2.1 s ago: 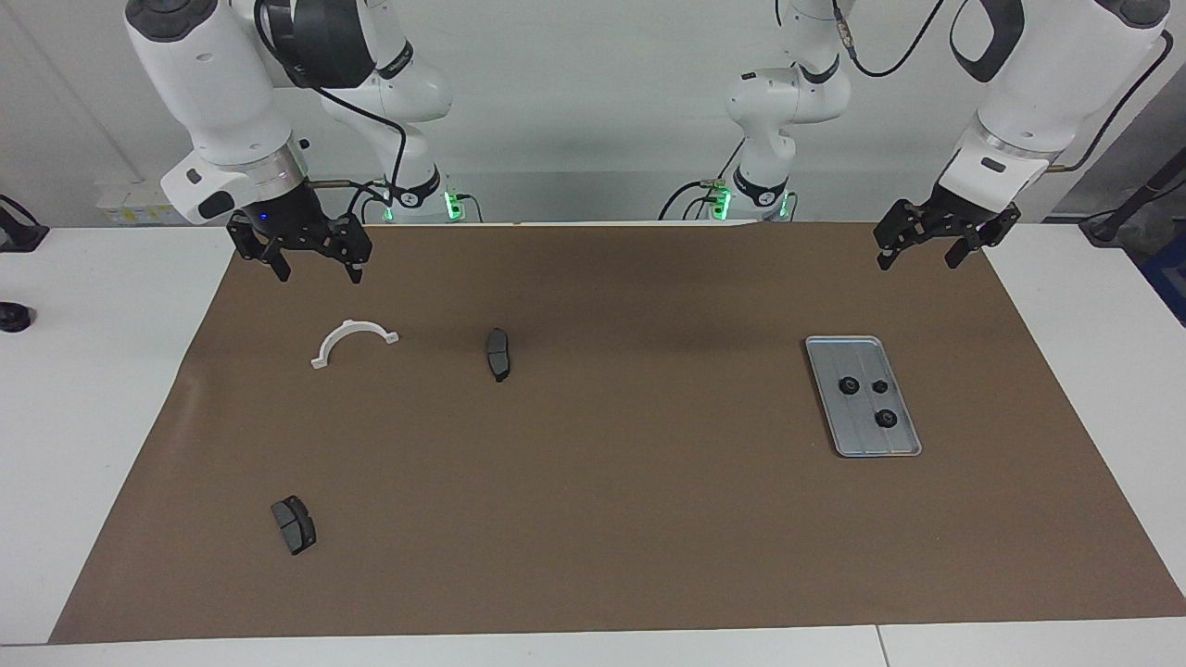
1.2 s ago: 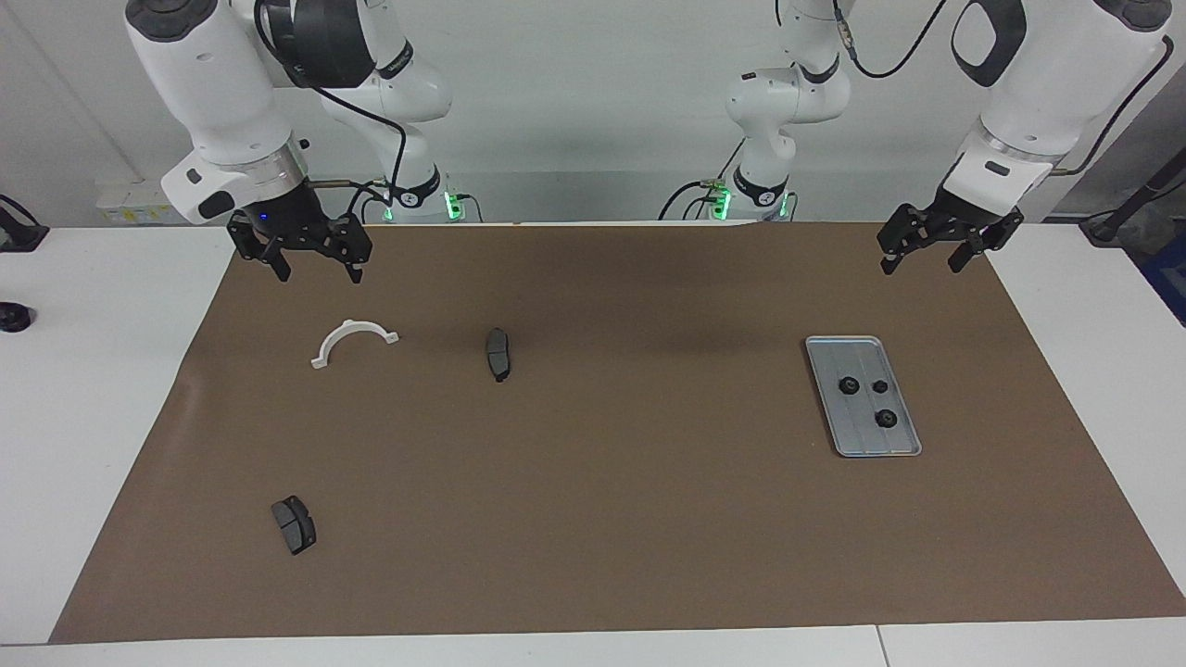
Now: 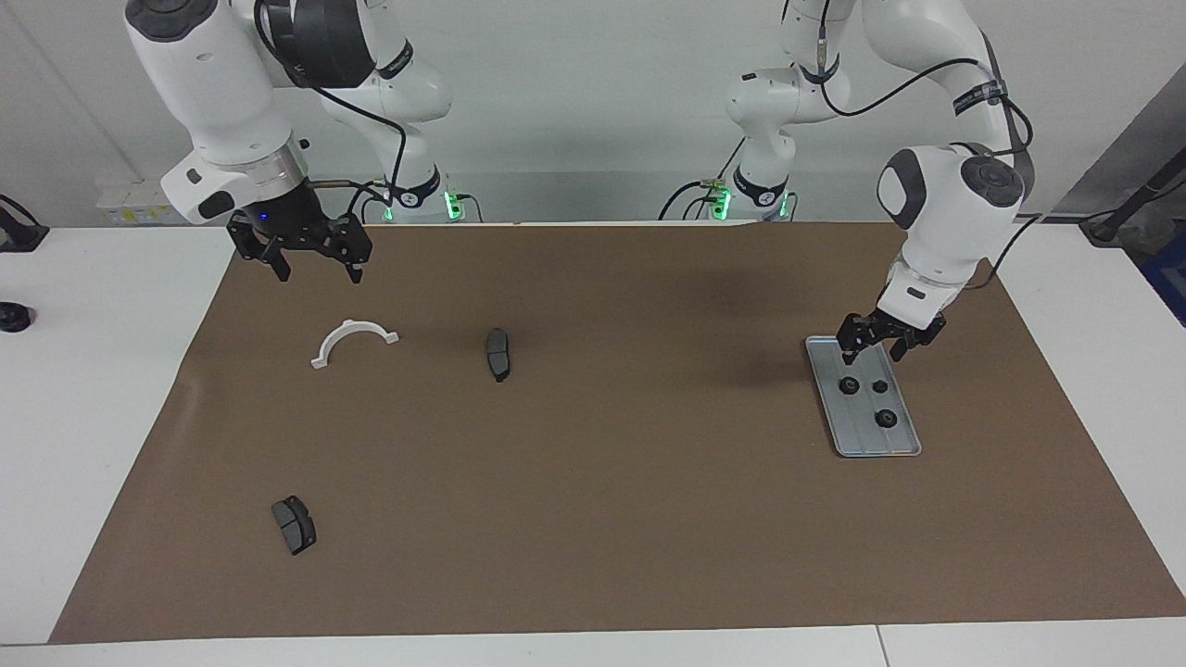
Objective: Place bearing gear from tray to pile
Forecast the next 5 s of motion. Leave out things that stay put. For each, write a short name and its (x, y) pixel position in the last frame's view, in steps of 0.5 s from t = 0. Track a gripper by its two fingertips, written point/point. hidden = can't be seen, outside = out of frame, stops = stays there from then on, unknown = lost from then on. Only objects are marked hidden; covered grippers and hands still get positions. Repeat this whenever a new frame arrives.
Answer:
black bearing gear: (849, 385) (849, 385) (849, 385) (849, 385) (850, 388) (826, 395) (672, 374) (630, 372) stops
robot's left gripper: (853, 363)/(888, 359) (842, 378)/(872, 375) (838, 383)/(867, 380) (839, 386)/(861, 383) (846, 388)/(863, 387) (775, 405)/(793, 403) (639, 368)/(657, 367) (639, 377)/(687, 375) (795, 415)/(842, 404) (873, 410)/(919, 401) (879, 414)/(914, 408)
robot's right gripper: (288, 276)/(355, 278) (288, 276)/(355, 278) (288, 276)/(355, 278) (288, 276)/(355, 278) (288, 276)/(355, 278) (288, 276)/(355, 278) (292, 276)/(358, 278) (331, 283)/(397, 283) (444, 320)/(505, 321) (547, 343)/(601, 344) (594, 363)/(644, 364)

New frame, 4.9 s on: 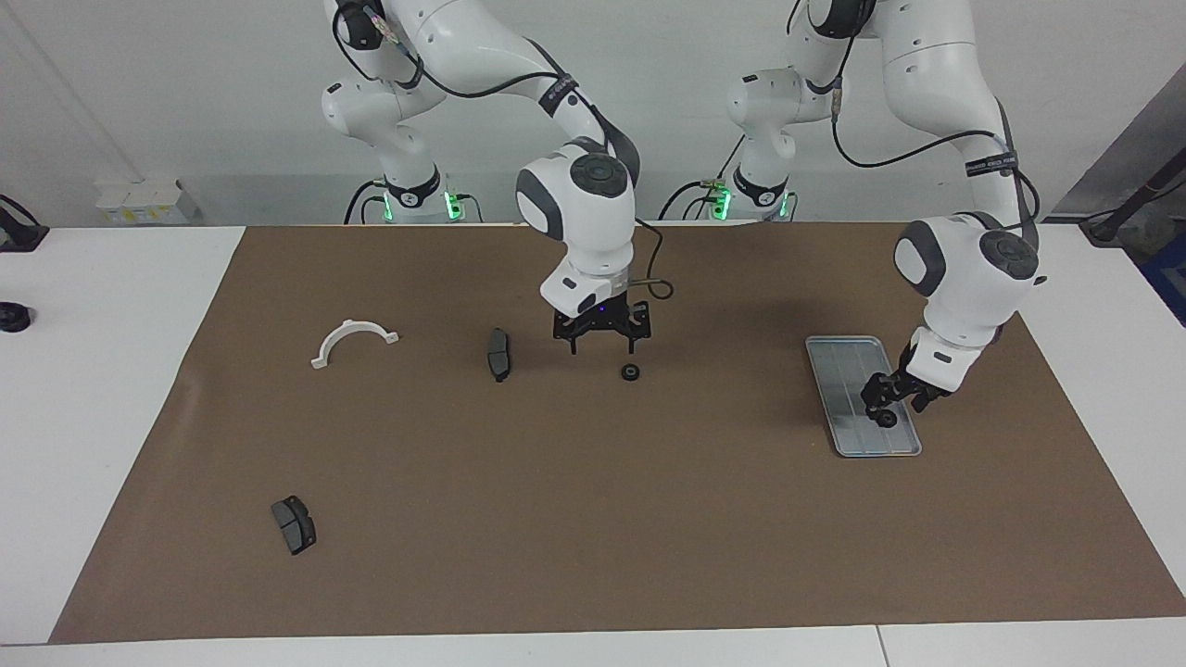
black bearing gear: (630, 372) (630, 372) (630, 372) (630, 372) (613, 378) (456, 387) (418, 389) stops
black bearing gear: (886, 419) (886, 419) (886, 421) (886, 424) (840, 432) (639, 387) stops
robot's left gripper: (879, 413)/(918, 406) (875, 416)/(902, 412) (878, 416)/(894, 413) (881, 421)/(899, 418) (771, 428)/(789, 425) (636, 388)/(653, 387) (665, 402)/(712, 396) (833, 418)/(879, 406) (867, 390)/(912, 382) (863, 380)/(890, 375) (867, 382)/(886, 378)
robot's right gripper: (590, 359)/(640, 359) (599, 370)/(648, 370) (610, 373)/(649, 372) (622, 375)/(640, 375) (575, 386)/(594, 387) (456, 389)/(476, 390) (405, 389)/(424, 389) (394, 386)/(426, 385) (428, 377)/(480, 375) (521, 364)/(573, 362) (602, 372)/(652, 372)

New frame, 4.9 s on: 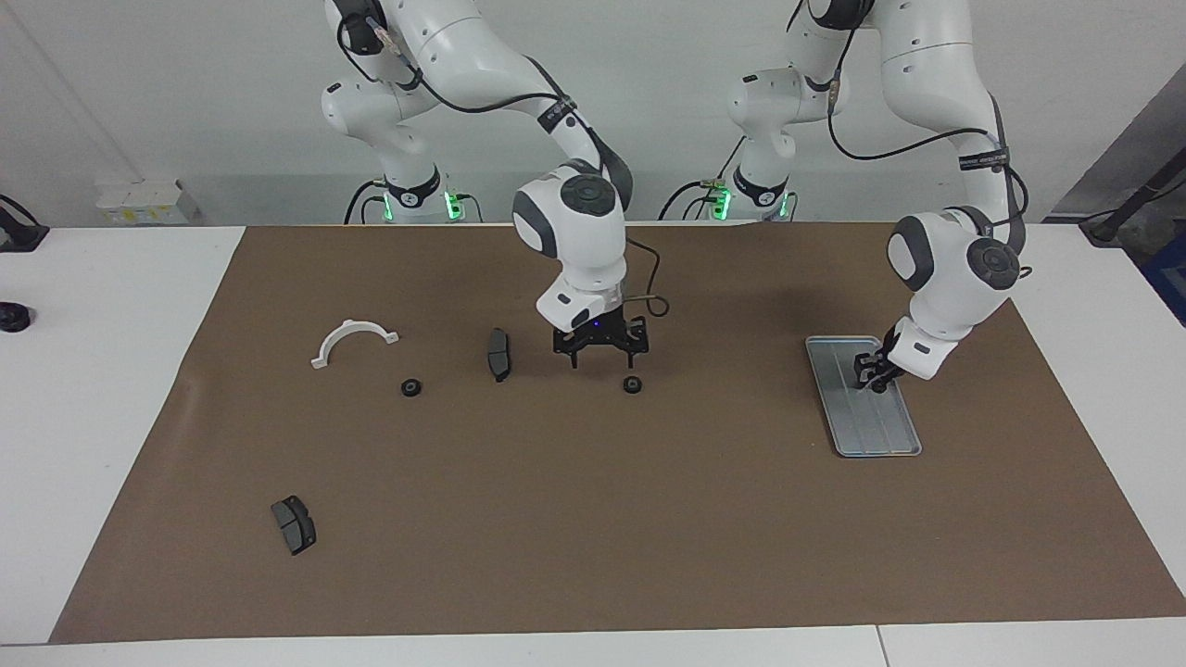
black bearing gear: (632, 385) (632, 385) (632, 385) (630, 388) (533, 398) (400, 406) (333, 422) (312, 445) stops
small black bearing gear: (880, 385) (876, 388) (864, 401) (816, 411) (695, 400) (623, 409) (605, 420) stops
robot's left gripper: (865, 382)/(887, 378) (871, 382)/(881, 380) (873, 394)/(884, 393) (791, 406)/(802, 404) (675, 388)/(685, 387) (612, 374)/(648, 374) (691, 398)/(742, 390) (816, 357)/(870, 347) (883, 282)/(943, 274) stops
robot's right gripper: (589, 368)/(640, 367) (615, 382)/(663, 382) (617, 385)/(652, 385) (622, 389)/(640, 389) (520, 397)/(540, 398) (400, 403)/(420, 403) (316, 423)/(337, 422) (300, 446)/(320, 445) (286, 452)/(338, 450) (368, 438)/(425, 437) (517, 425)/(548, 427)

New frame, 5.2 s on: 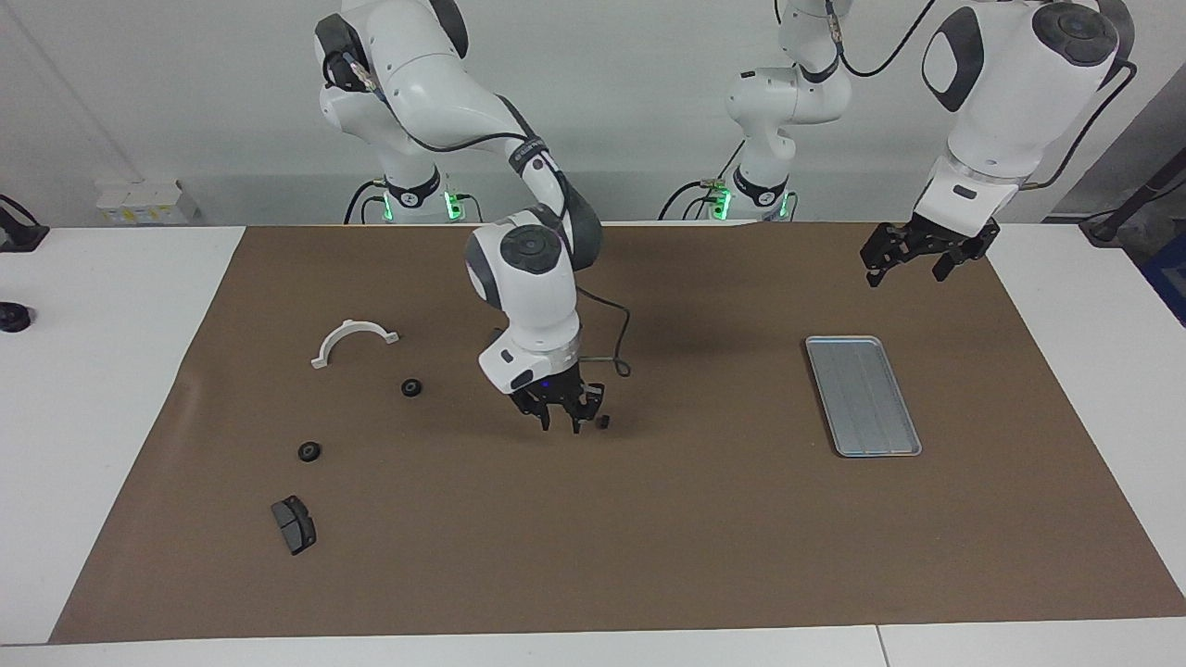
small black bearing gear: (604, 422) (604, 422) (604, 422) (604, 423) (580, 426) (464, 436) (406, 450) (379, 462) (371, 470) stops
robot's right gripper: (549, 427)/(577, 430) (592, 423)/(615, 425) (597, 424)/(615, 425) (602, 423)/(610, 424) (583, 428)/(591, 429) (464, 434)/(472, 436) (389, 453)/(397, 454) (364, 468)/(372, 469) (356, 470)/(373, 472) (366, 469)/(386, 471) (374, 469)/(394, 471)

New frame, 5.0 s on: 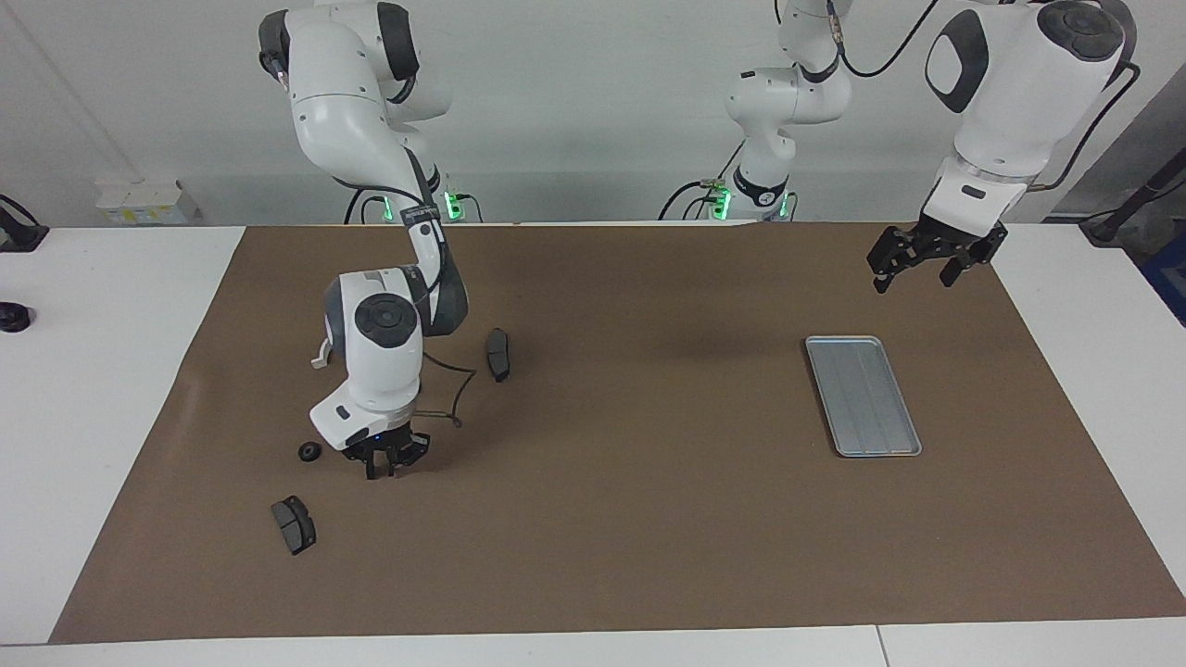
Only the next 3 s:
robot's right gripper: (376, 469)/(395, 471) (387, 464)/(414, 468) (355, 425)/(415, 435) (303, 350)/(367, 357) (284, 283)/(352, 289) (290, 268)/(356, 274) (301, 268)/(366, 273)

